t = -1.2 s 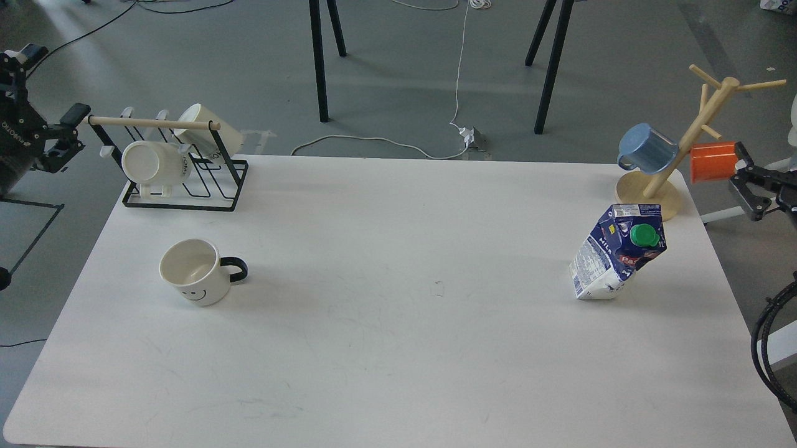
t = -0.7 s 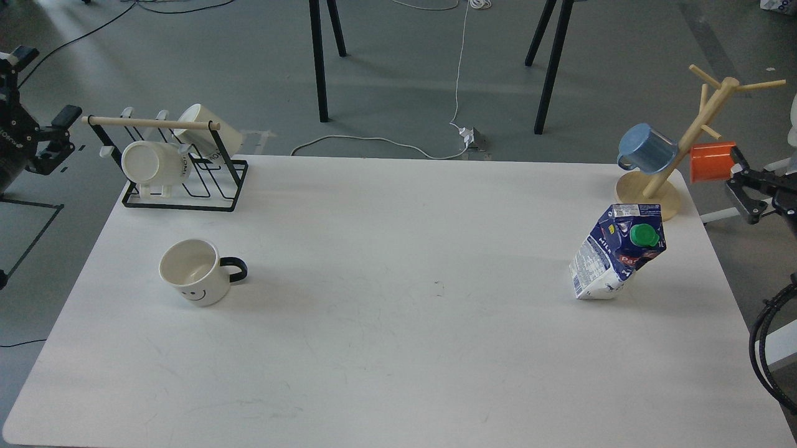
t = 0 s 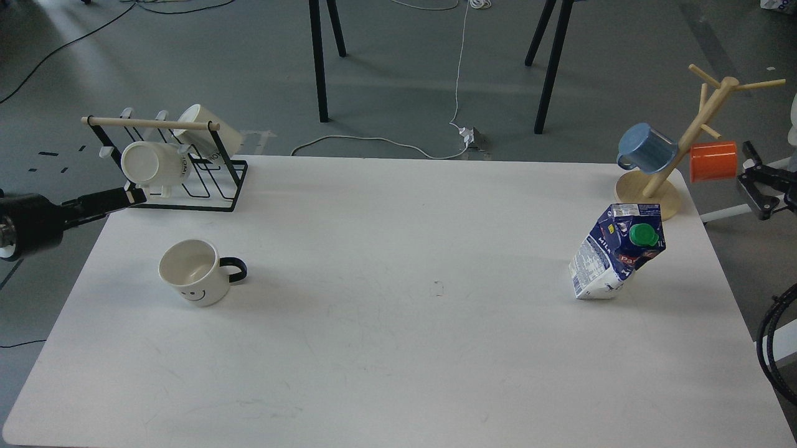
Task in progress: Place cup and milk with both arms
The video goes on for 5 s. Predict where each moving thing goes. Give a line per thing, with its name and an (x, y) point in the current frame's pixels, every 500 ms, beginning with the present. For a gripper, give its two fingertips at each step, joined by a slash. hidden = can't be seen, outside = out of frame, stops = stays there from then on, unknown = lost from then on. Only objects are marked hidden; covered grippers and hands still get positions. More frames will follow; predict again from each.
white smiley mug with black handle: (201, 273) (201, 273) (203, 273) (213, 269) (276, 265) (384, 263) (402, 277) (400, 287) (398, 296) stops
robot's left gripper: (134, 199)/(96, 213) (183, 247)/(144, 247) (182, 263)/(166, 263) (181, 262)/(180, 262) (223, 209)/(222, 209) (382, 229)/(381, 229) (382, 261)/(378, 259) (393, 270)/(365, 258) (296, 148)/(286, 181) (136, 119)/(167, 162) (136, 134)/(166, 175)
robot's right gripper: outside/(745, 142) outside/(754, 156) outside/(754, 162) outside/(755, 168) outside/(762, 172) outside/(776, 169) outside/(777, 169) outside/(777, 170) outside/(796, 211) (721, 298)/(665, 310) (667, 279)/(616, 289)

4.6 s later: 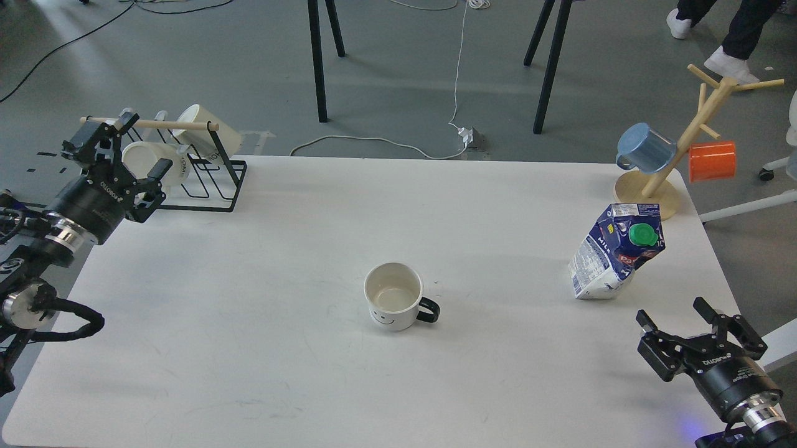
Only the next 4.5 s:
blue and white milk carton with green cap: (615, 251) (615, 251) (615, 251) (603, 246) (558, 261) (504, 287) (498, 287) stops
robot's left gripper: (135, 124)/(166, 167) (136, 140)/(166, 182) (127, 147)/(156, 189) (128, 151)/(156, 192) (130, 152)/(157, 193) (129, 152)/(156, 194) (125, 159)/(152, 201) stops
robot's right gripper: (681, 299)/(629, 310) (668, 267)/(617, 276) (632, 252)/(592, 257) (613, 254)/(599, 256) (558, 259)/(544, 263) (508, 289)/(494, 295) (508, 290)/(486, 299) (529, 298)/(484, 316) (614, 331)/(567, 353) (713, 168)/(652, 192)

